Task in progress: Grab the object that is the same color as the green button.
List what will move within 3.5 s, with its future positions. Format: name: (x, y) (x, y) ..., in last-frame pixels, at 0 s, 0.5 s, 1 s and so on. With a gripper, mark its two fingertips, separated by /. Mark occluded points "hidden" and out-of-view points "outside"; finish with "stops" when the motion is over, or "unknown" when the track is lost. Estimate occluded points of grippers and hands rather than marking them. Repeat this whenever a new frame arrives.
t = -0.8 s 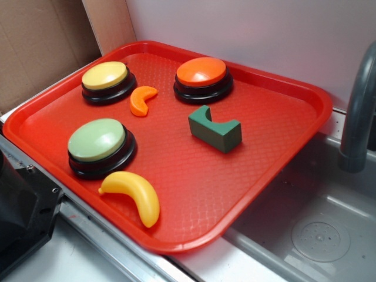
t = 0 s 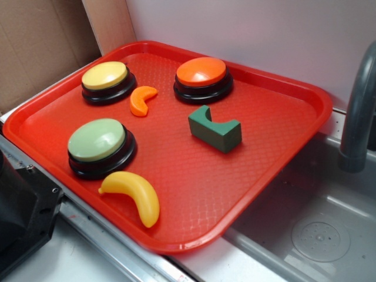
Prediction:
green arch block: (215, 129) (215, 129) (215, 129) (215, 129) (217, 130) (206, 110) (186, 76) (169, 49)
robot's right gripper: outside outside/(149, 13) (200, 73)/(166, 98) (230, 123)/(198, 150) (235, 125)/(209, 152) (213, 124)/(201, 136) (196, 113)/(190, 126) (158, 44)/(164, 55)

